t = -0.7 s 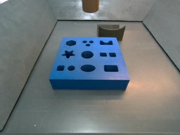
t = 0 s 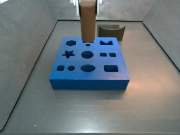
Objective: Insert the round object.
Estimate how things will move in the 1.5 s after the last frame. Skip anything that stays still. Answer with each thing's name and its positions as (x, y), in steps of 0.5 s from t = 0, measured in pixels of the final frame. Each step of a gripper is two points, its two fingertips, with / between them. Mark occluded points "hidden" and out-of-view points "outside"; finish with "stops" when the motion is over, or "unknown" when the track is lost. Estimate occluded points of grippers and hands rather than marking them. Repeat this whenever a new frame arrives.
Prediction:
brown cylinder: (88, 22) (87, 30) (88, 39) (88, 44)
robot gripper: (78, 16)/(98, 16) (79, 25)/(96, 25) (80, 34)/(96, 34) (80, 40)/(96, 40)

